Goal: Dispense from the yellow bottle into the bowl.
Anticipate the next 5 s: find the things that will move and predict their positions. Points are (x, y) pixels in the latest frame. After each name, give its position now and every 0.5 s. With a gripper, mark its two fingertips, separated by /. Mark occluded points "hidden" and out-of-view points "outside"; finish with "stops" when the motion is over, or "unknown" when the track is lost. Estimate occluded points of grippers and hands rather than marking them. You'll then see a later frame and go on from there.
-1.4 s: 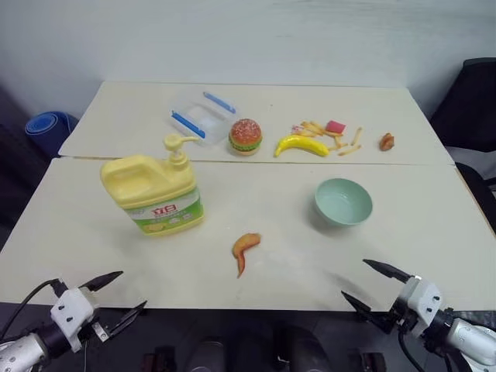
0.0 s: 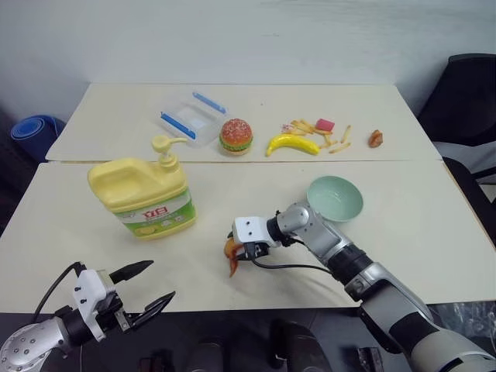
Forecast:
toy chicken wing: (235, 252) (243, 258) (245, 264) (281, 262) (389, 238) (402, 246) hidden (402, 246) (402, 246) hidden hidden
green bowl: (341, 201) (341, 201) (341, 201) (341, 201) (341, 201) (341, 201) (339, 198) (316, 183) (252, 156) (216, 140) (204, 144)
left gripper: (153, 261)/(175, 291) (157, 260)/(177, 291) (166, 260)/(185, 294) (190, 256)/(206, 291) (213, 242)/(229, 278) (201, 233)/(219, 266) (195, 224)/(216, 255) (168, 201)/(188, 225) (125, 119)/(130, 124) (156, 115)/(161, 119) (168, 116)/(172, 119)
right gripper: (228, 236)/(233, 257) (242, 241)/(247, 266) (244, 247)/(248, 269) (280, 248)/(279, 265) (396, 227)/(383, 239) (390, 212)/(367, 230) (329, 202)/(314, 219) (304, 195)/(295, 201) (250, 177)/(246, 187) (218, 160)/(214, 172) (208, 165)/(206, 177)

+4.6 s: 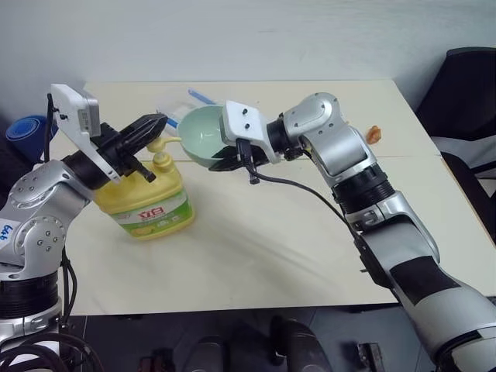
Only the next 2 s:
green bowl: (209, 136) (202, 146) (198, 150) (212, 157) (277, 194)
yellow bottle's pump head: (171, 143) (164, 143) (162, 150) (162, 147) (159, 146)
left gripper: (163, 114)/(167, 118) (169, 116)/(173, 119) (166, 125)/(171, 128) (160, 119)/(165, 122) (179, 222)/(183, 226)
right gripper: (212, 157)/(208, 169) (208, 167)/(205, 179) (203, 168)/(200, 182) (215, 176)/(212, 189) (271, 209)/(267, 217)

